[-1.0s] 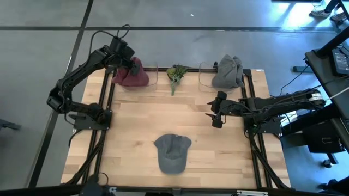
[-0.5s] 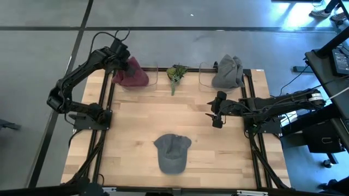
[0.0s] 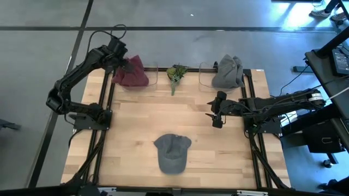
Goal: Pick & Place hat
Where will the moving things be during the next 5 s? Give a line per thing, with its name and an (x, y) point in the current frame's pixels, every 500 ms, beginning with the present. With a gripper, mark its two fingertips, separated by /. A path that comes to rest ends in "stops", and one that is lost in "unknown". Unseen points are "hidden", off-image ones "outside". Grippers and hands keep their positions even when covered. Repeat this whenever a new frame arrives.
gray cap: (172, 153) (172, 153) (172, 153) (172, 153) (173, 152) (174, 150) (182, 141) (189, 132) (193, 129) (193, 128) (201, 110)
robot's left gripper: (120, 61)/(125, 64) (133, 64)/(137, 69) (161, 103)/(162, 110) (168, 127)/(168, 133) (170, 134)/(169, 140) (170, 134)/(170, 138) (178, 128)/(178, 128) (191, 116)/(191, 116) (191, 116)/(191, 116) (192, 115)/(191, 116) (185, 108)/(185, 111)
robot's right gripper: (206, 113)/(207, 104) (205, 113)/(207, 104) (203, 119)/(204, 109) (203, 119)/(203, 109) (202, 118)/(203, 109) (202, 118)/(203, 109) (201, 119)/(202, 109) (198, 118)/(199, 109) (195, 123)/(195, 116) (198, 119)/(198, 118) (200, 118)/(200, 117)

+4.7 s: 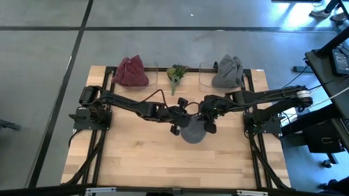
gray cap: (193, 128) (206, 98) (219, 69) (223, 71) (223, 73) stops
robot's left gripper: (191, 115)/(191, 117) (181, 101)/(181, 105) (180, 99)/(180, 103) (179, 99)/(180, 103) (179, 100)/(179, 103) (177, 101)/(178, 104) (173, 95)/(174, 99) (164, 93)/(166, 97) (148, 92)/(149, 96) (142, 95)/(143, 98) (138, 96)/(139, 99)
robot's right gripper: (198, 119)/(198, 119) (203, 108)/(203, 107) (218, 65)/(219, 65) (220, 57)/(220, 57) (218, 62)/(218, 62) (221, 65)/(224, 64) (230, 65)/(238, 60) (228, 67)/(236, 63) (215, 111)/(214, 103) (216, 122)/(214, 114) (219, 123)/(216, 115)

